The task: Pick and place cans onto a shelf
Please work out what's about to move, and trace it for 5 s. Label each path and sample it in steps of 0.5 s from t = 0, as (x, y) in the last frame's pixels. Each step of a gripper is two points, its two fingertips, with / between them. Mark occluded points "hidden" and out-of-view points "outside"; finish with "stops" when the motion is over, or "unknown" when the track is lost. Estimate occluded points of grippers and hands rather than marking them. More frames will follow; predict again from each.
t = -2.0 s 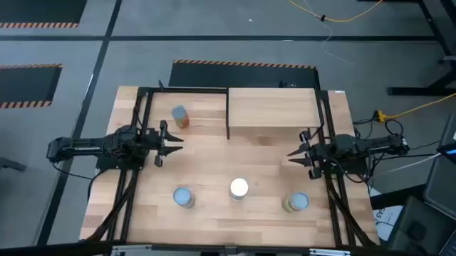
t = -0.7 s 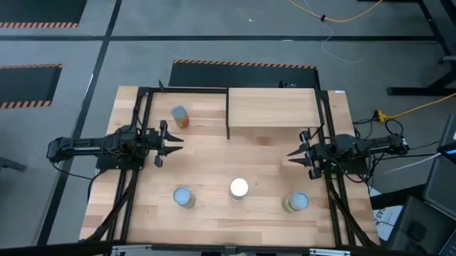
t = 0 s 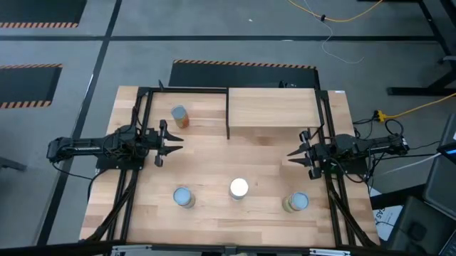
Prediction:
robot's left gripper: (184, 141)/(183, 147) (184, 141)/(183, 147) (184, 141)/(183, 147) (184, 134)/(184, 142) (181, 126)/(182, 133) (184, 118)/(186, 125) (184, 112)/(188, 119) (182, 114)/(185, 121) (181, 114)/(185, 121) (181, 116)/(183, 121) (181, 118)/(182, 118)

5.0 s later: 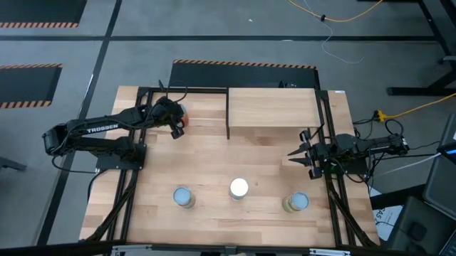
orange-labelled can: (180, 116) (180, 116) (180, 116) (184, 108) (188, 100) (198, 90) (225, 83) (235, 83) (240, 84) (240, 86) (240, 88)
robot's left gripper: (181, 118)/(182, 118) (181, 118)/(181, 118) (182, 118)/(182, 118) (185, 113)/(185, 113) (188, 100)/(188, 100) (198, 91)/(198, 91) (227, 83)/(227, 83) (244, 82)/(244, 82) (243, 84)/(243, 84) (244, 87)/(244, 87) (245, 88)/(245, 88)
robot's right gripper: (289, 159)/(288, 155) (289, 159)/(288, 155) (288, 156)/(286, 144) (291, 150)/(290, 137) (291, 146)/(291, 132) (291, 137)/(293, 125) (288, 132)/(292, 121) stops

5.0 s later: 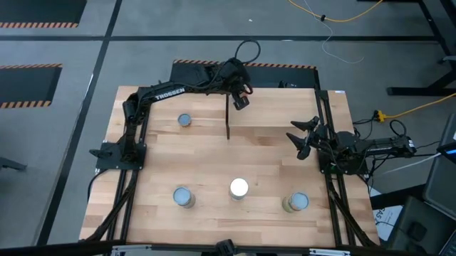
robot's left gripper: (245, 88)/(245, 88) (245, 88)/(245, 88) (244, 87)/(245, 89) (245, 85)/(247, 90) (246, 80)/(248, 85) (234, 87)/(235, 93) (214, 117)/(216, 123) (206, 129)/(207, 135) stops
robot's right gripper: (287, 133)/(291, 122) (287, 133)/(291, 122) (287, 133)/(291, 122) (287, 133)/(291, 122) (287, 133)/(291, 122) (286, 143)/(287, 130) (288, 149)/(287, 135) (281, 147)/(279, 132) (256, 166)/(251, 151) (248, 189)/(240, 173) (247, 201)/(238, 186)

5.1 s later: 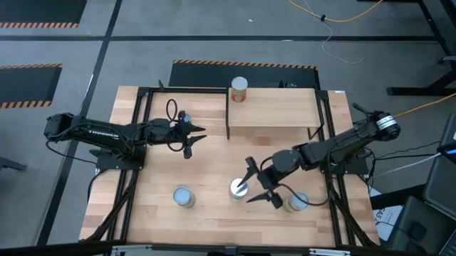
blue and yellow can: (239, 188) (239, 188) (239, 188) (239, 188) (239, 187) (239, 185) (240, 184) (241, 178) (244, 159) (251, 131) (263, 104)
robot's right gripper: (246, 202)/(237, 187) (247, 200)/(239, 186) (249, 197)/(241, 186) (246, 194)/(243, 189) (245, 193)/(244, 191) (245, 192)/(245, 192) (244, 192)/(244, 191) (248, 188)/(248, 188) (251, 161)/(251, 161) (258, 135)/(258, 135) (268, 102)/(268, 102)

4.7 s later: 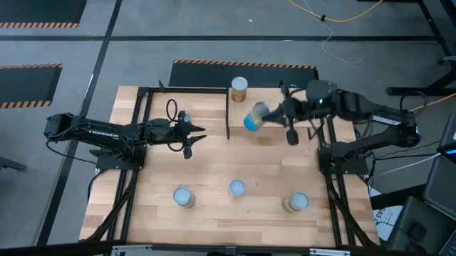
blue and yellow can: (257, 117) (269, 93) (261, 90) (261, 87) stops
robot's right gripper: (263, 118)/(263, 118) (270, 94)/(270, 94) (260, 90)/(260, 89) (259, 86)/(259, 86) (257, 88)/(257, 88) (257, 89)/(257, 87) (257, 89)/(257, 87) (257, 91)/(258, 85) (258, 87)/(259, 81) (254, 103)/(254, 96) (256, 155)/(252, 148)

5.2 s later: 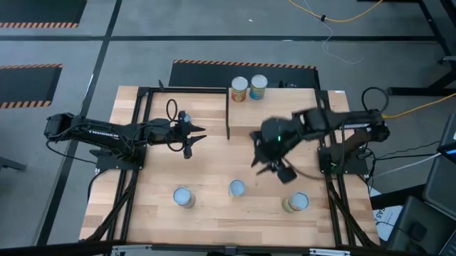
robot's right gripper: (257, 176)/(253, 168) (255, 194)/(250, 188) (252, 197)/(248, 190) (247, 197)/(243, 190) (245, 197)/(240, 191) (244, 197)/(240, 191) (245, 197)/(241, 191) (246, 195)/(243, 191) (244, 191)/(243, 190) stops

